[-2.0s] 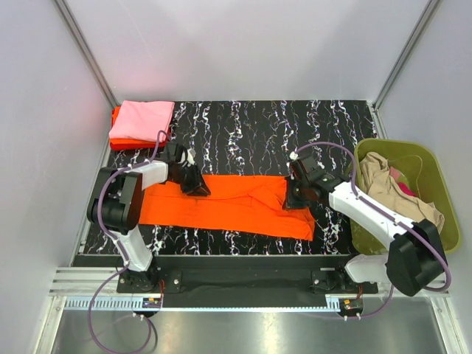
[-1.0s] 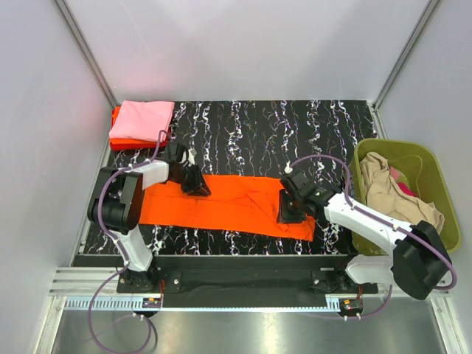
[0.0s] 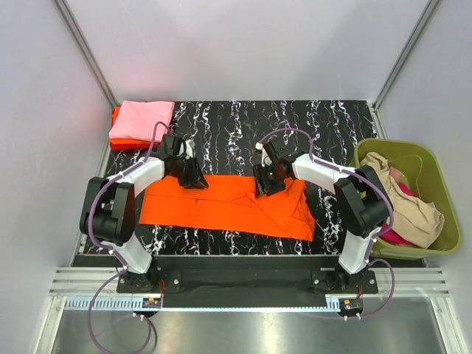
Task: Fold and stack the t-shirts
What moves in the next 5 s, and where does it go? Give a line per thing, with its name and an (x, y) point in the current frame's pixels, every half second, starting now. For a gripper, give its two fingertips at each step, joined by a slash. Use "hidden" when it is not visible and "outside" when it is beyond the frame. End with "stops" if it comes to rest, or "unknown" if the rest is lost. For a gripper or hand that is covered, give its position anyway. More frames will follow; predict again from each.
robot's left gripper: (205, 187)/(208, 186) (204, 187)/(208, 186) (205, 187)/(208, 186) (209, 188)/(212, 187) (227, 184)/(232, 183) (223, 188)/(227, 186) (222, 187)/(226, 186) (222, 190)/(225, 188) (220, 194)/(224, 192) (242, 199)/(246, 197) (251, 208)/(257, 205)
robot's right gripper: (257, 196)/(267, 194) (255, 196)/(265, 194) (248, 199)/(255, 197) (241, 206)/(248, 205) (260, 190)/(269, 190) (255, 194)/(264, 193) (256, 195)/(260, 195) (254, 200)/(258, 200) (243, 210)/(247, 210) (273, 182)/(277, 183) (287, 176)/(292, 177)

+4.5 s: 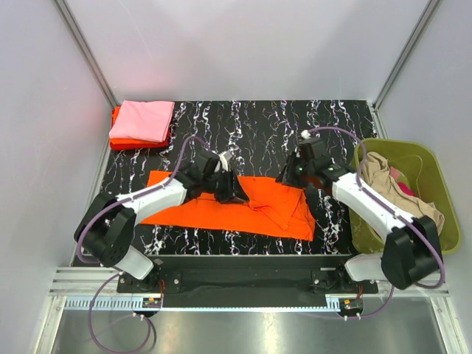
robot's left gripper: (243, 201)/(248, 199) (251, 209)/(256, 206) (252, 206)/(258, 203) (251, 207)/(251, 207) (251, 207)/(256, 205) (252, 209)/(258, 208) (252, 207)/(257, 207) (253, 208)/(258, 208) (253, 209)/(253, 209) (246, 209)/(246, 209) (238, 207)/(242, 208)
robot's right gripper: (276, 181)/(281, 182) (287, 176)/(292, 177) (288, 176)/(293, 178) (288, 176)/(293, 178) (288, 178)/(293, 180) (287, 179)/(293, 181) (287, 180)/(293, 182) (287, 181)/(293, 183) (287, 181)/(293, 183) (286, 190)/(291, 192) (286, 197)/(290, 198)

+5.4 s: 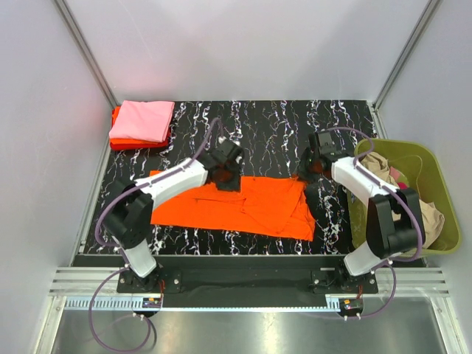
orange t-shirt: (229, 204) (229, 204) (229, 204) (229, 204) (230, 203) (231, 203) (231, 202) (232, 201) (232, 201) (232, 200) (239, 189)
robot's left gripper: (233, 190)/(239, 190) (211, 178)/(217, 176) (210, 179)/(215, 177) (210, 178)/(215, 176) (210, 178)/(215, 176) (211, 177)/(216, 175) (211, 176)/(216, 174) (212, 175)/(217, 173) (213, 169)/(218, 167) (210, 178)/(216, 176) (206, 177)/(214, 175)
robot's right gripper: (293, 176)/(298, 179) (305, 175)/(311, 178) (299, 174)/(305, 176) (299, 177)/(305, 180) (306, 181)/(306, 181) (311, 182)/(311, 182) (312, 179)/(312, 179) (311, 176)/(314, 178) (307, 169)/(311, 173) (291, 194)/(293, 196) (290, 175)/(294, 177)

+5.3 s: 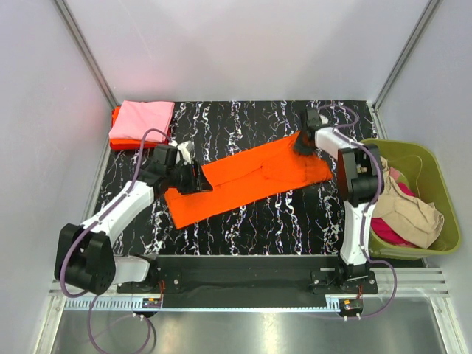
orange t-shirt: (246, 178) (249, 170) (251, 166) (250, 174) (249, 181) (247, 178) (247, 175) (251, 176) (260, 183) (260, 182) (261, 175)
robot's left gripper: (204, 190)/(212, 188) (213, 212)/(220, 211) (214, 214)/(220, 214) (226, 237)/(233, 237) (242, 225)/(250, 226) (214, 203)/(223, 204) (228, 225)/(236, 226) (245, 236)/(251, 237) (279, 240)/(285, 241) (228, 202)/(236, 202) (215, 220)/(224, 219)
robot's right gripper: (296, 152)/(299, 154) (286, 132)/(290, 134) (283, 130)/(289, 132) (295, 132)/(300, 136) (305, 148)/(307, 149) (302, 142)/(303, 142) (288, 125)/(290, 126) (289, 114)/(294, 117) (290, 130)/(294, 133) (283, 140)/(286, 142) (276, 127)/(279, 129)

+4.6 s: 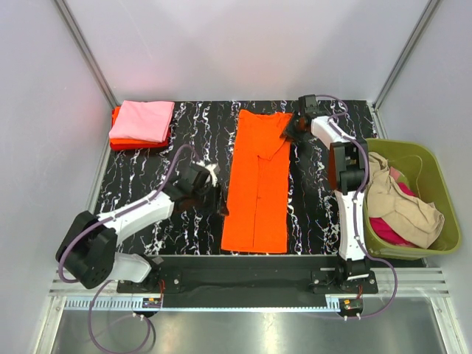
orange t-shirt: (260, 181) (262, 173) (262, 173) (262, 173) (256, 176) (255, 177) (254, 178) (256, 182) (255, 177) (255, 167) (256, 156)
robot's left gripper: (220, 213)/(228, 213) (217, 222)/(225, 221) (229, 236)/(237, 236) (236, 237)/(236, 237) (225, 239)/(225, 239) (223, 241)/(223, 241) (222, 241)/(222, 241) (225, 245)/(225, 245) (231, 230)/(231, 230) (234, 183)/(234, 183) (232, 150)/(232, 150)
robot's right gripper: (281, 137)/(284, 140) (276, 126)/(279, 129) (286, 129)/(292, 133) (286, 199)/(294, 203) (285, 232)/(293, 236) (282, 238)/(289, 242) (283, 240)/(283, 240) (286, 242)/(286, 242) (285, 233)/(285, 233) (277, 184)/(277, 184) (278, 152)/(278, 152)

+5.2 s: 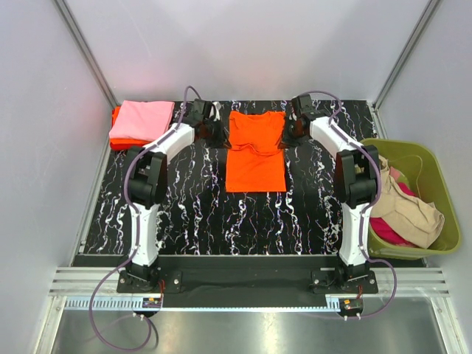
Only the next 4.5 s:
robot's left gripper: (231, 147)/(231, 147) (231, 146)/(234, 145) (229, 147)/(234, 146) (225, 161)/(231, 160) (222, 187)/(228, 185) (229, 188)/(234, 186) (229, 188)/(233, 187) (224, 190)/(230, 188) (227, 194)/(234, 191) (230, 193)/(234, 192)
robot's right gripper: (280, 148)/(280, 148) (280, 148)/(282, 149) (281, 147)/(284, 148) (279, 160)/(284, 162) (282, 171)/(286, 172) (286, 174)/(286, 174) (287, 177)/(287, 177) (287, 175)/(291, 176) (288, 185)/(294, 189) (286, 188)/(291, 191)

